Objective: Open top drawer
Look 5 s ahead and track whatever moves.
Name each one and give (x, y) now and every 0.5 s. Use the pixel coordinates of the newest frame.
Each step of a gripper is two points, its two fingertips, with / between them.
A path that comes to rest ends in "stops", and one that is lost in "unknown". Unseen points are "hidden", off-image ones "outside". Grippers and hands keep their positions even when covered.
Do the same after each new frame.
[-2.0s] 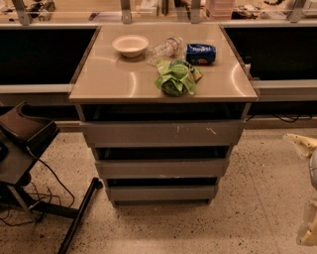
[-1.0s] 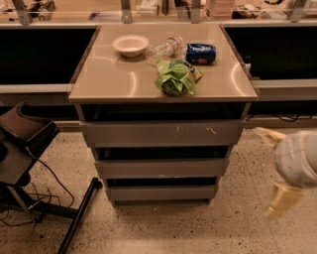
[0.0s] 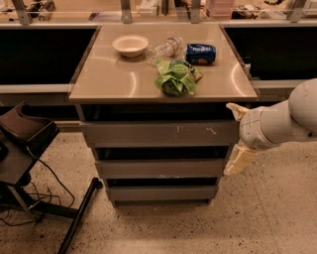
robot gripper: (227, 105)/(225, 173) (214, 111)/(212, 174) (207, 110)/(203, 167) (204, 107)/(198, 157) (202, 105)/(194, 154) (201, 105)/(191, 153) (201, 105)/(187, 149) (197, 108)/(187, 150) (195, 114)/(187, 143) (193, 118)/(187, 138) (193, 120)/(188, 140)

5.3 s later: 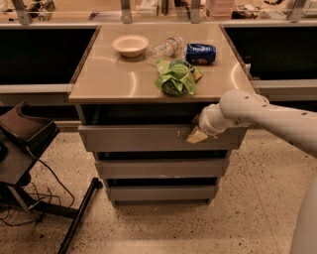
grey top drawer: (163, 107) (163, 109) (163, 112) (163, 115) (163, 118) (163, 119) (163, 120) (163, 123) (163, 125) (163, 127) (163, 130)
robot gripper: (193, 121)/(188, 140) (193, 124)/(188, 144) (194, 129)/(189, 148) (194, 132)/(189, 151) (194, 136)/(190, 155) (195, 139)/(191, 158) (195, 139)/(192, 159) (196, 143)/(192, 162) (197, 147)/(193, 166) (197, 150)/(193, 169) (198, 154)/(194, 174)

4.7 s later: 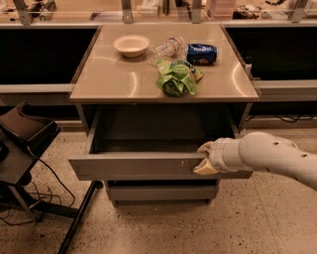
grey top drawer: (163, 128) (163, 132) (163, 133) (163, 137) (163, 138) (163, 140) (163, 141) (163, 144) (163, 146) (163, 147) (163, 149)
robot gripper: (198, 151)/(194, 171) (198, 156)/(194, 176) (198, 158)/(194, 178) (198, 162)/(194, 183) (200, 164)/(195, 186) (200, 165)/(195, 188) (201, 167)/(196, 189) (202, 171)/(197, 193) (202, 175)/(197, 197) (202, 176)/(197, 198) (202, 179)/(197, 201)

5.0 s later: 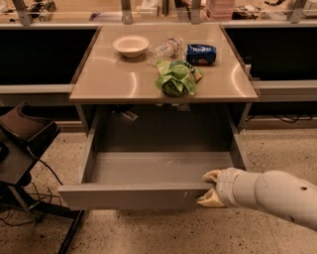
grey top drawer: (163, 149) (163, 151) (163, 152) stops
robot gripper: (202, 179)/(197, 201) (202, 181)/(197, 204) (203, 182)/(197, 205) (203, 183)/(196, 206) (203, 183)/(196, 206) (202, 185)/(196, 208) (202, 186)/(196, 209) (202, 187)/(196, 211) (203, 187)/(196, 211) (204, 184)/(196, 210) (206, 176)/(197, 207)

